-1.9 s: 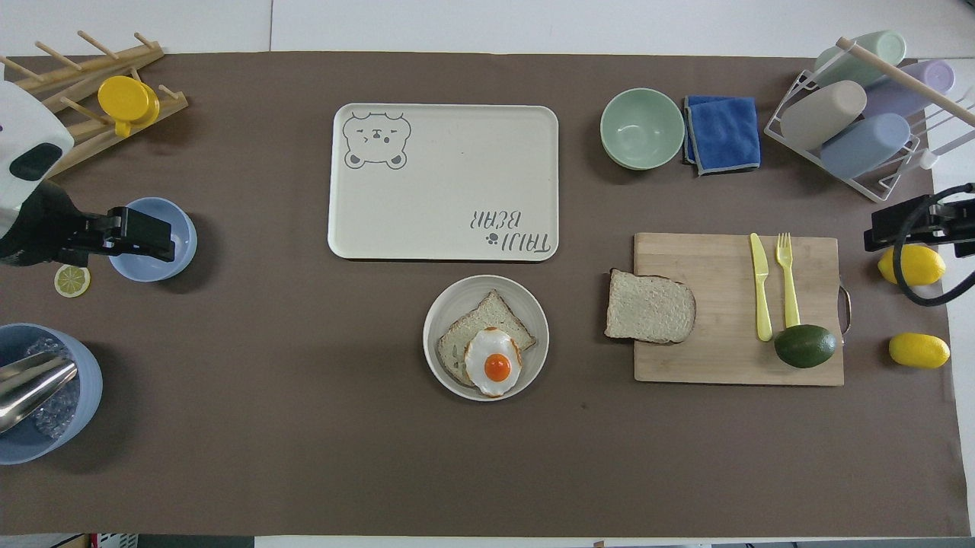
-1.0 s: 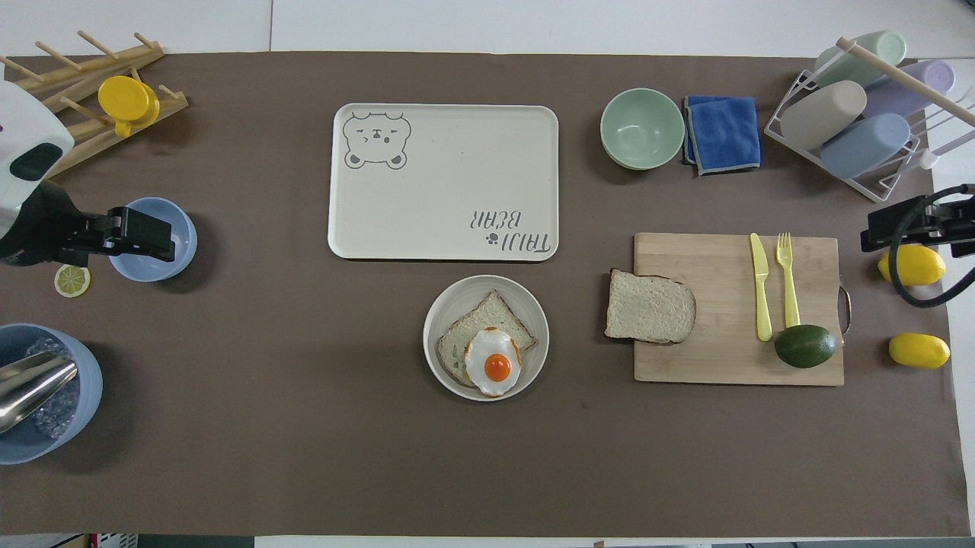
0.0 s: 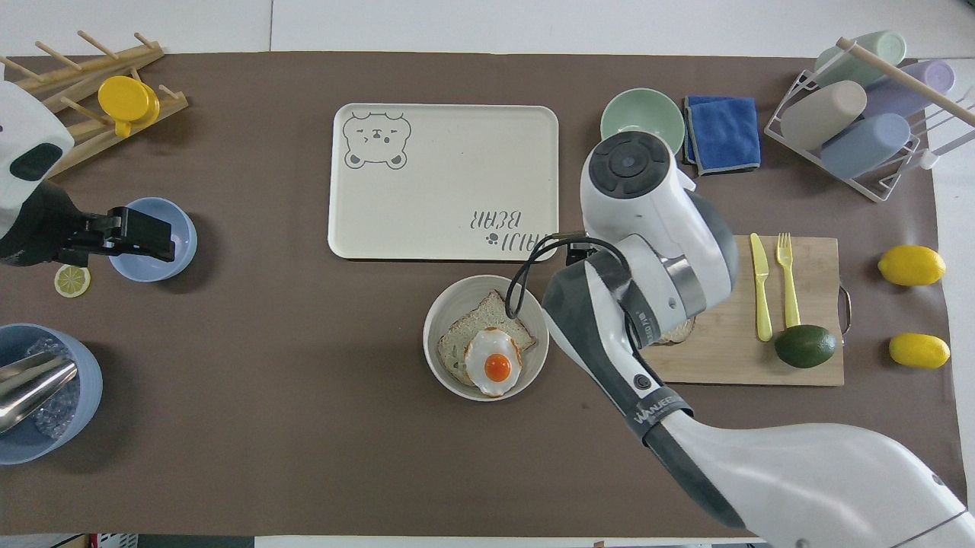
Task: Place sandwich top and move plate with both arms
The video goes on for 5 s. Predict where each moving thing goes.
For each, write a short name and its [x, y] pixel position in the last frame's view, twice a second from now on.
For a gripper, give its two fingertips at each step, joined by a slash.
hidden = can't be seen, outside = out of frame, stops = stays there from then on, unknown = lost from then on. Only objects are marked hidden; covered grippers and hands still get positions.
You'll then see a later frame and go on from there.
plain bread slice: [651, 307] [651, 307] [651, 307] [657, 307] [663, 307] [586, 314] [514, 338] [496, 335] [486, 336] stops
robot's right gripper: [651, 260]/[592, 262] [641, 281]/[586, 286] [649, 295]/[597, 304] [652, 302]/[611, 313] [635, 311]/[629, 313] [568, 320]/[564, 322] [489, 346]/[485, 348] [463, 349]/[458, 351] [461, 344]/[435, 349] [589, 275]/[520, 276] [779, 272]/[694, 264]

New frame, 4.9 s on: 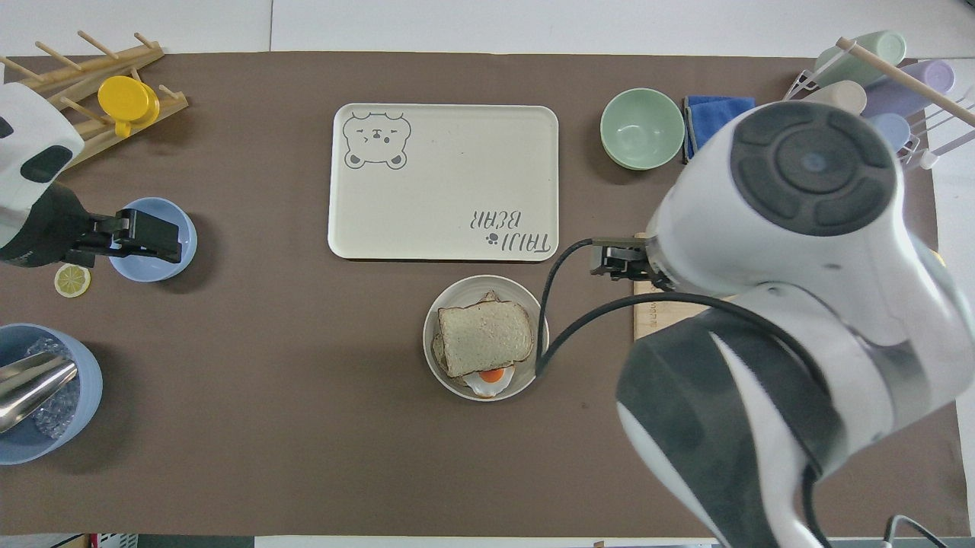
robot's left gripper: [176, 252]/[95, 258] [288, 270]/[217, 271] [370, 279]/[311, 277] [387, 288]/[330, 286] [413, 305]/[359, 304] [423, 324]/[373, 325] [436, 335]/[398, 338] [437, 335]/[409, 339] [434, 334]/[415, 338] [430, 335]/[419, 337] [430, 338]/[428, 339]
robot's right gripper: [751, 276]/[667, 268] [854, 270]/[768, 265] [884, 266]/[798, 266] [902, 270]/[816, 272] [930, 267]/[844, 264] [923, 256]/[839, 252] [935, 253]/[850, 248] [941, 247]/[856, 244] [951, 238]/[867, 235] [955, 239]/[871, 234] [973, 242]/[889, 235]

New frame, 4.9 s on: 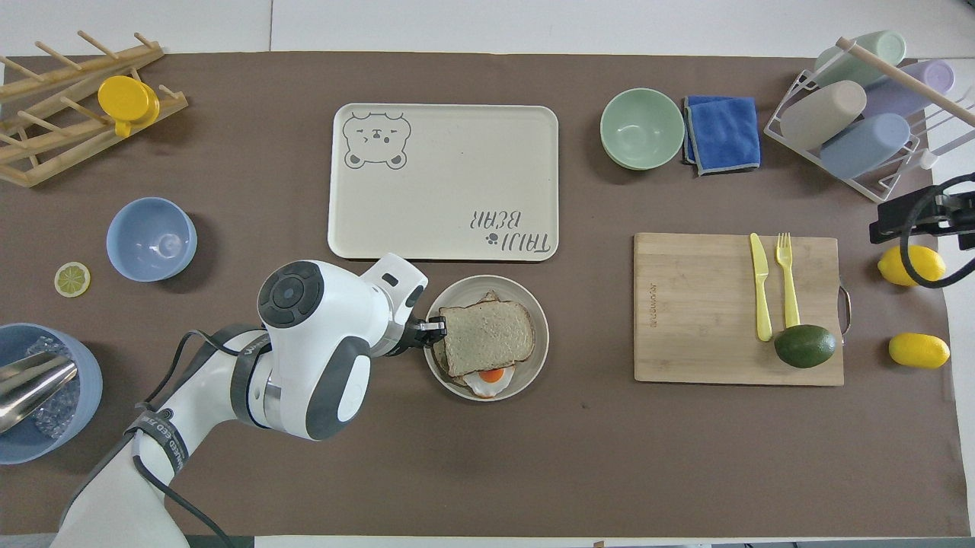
plain bread slice: [484, 336] [486, 329] [477, 315] [474, 299] [463, 232] [457, 180] [452, 171] [444, 167] stops
round white plate: [486, 338] [487, 334] [477, 321] [475, 306] [466, 240] [462, 189] [455, 178] [446, 174] stops
bread slice with fried egg: [486, 342] [486, 340] [475, 327] [472, 313] [463, 248] [459, 195] [452, 184] [444, 180] stops
robot's left gripper: [429, 339]/[428, 339] [429, 338]/[427, 338] [419, 327]/[417, 327] [411, 308]/[410, 309] [392, 248]/[390, 248] [398, 196]/[396, 196] [388, 179]/[386, 180] [391, 181]/[377, 186] [363, 157]/[312, 172] [260, 157]/[194, 173] [189, 194]/[110, 209]

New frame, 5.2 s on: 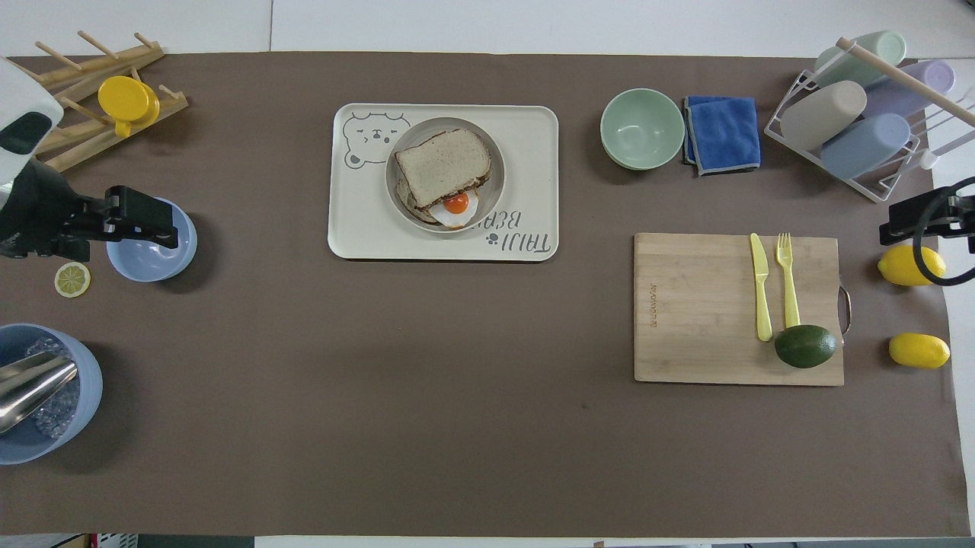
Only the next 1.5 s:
robot's left gripper: [168, 232]/[86, 246] [194, 274]/[114, 283] [171, 284]/[84, 291] [167, 281]/[81, 287]

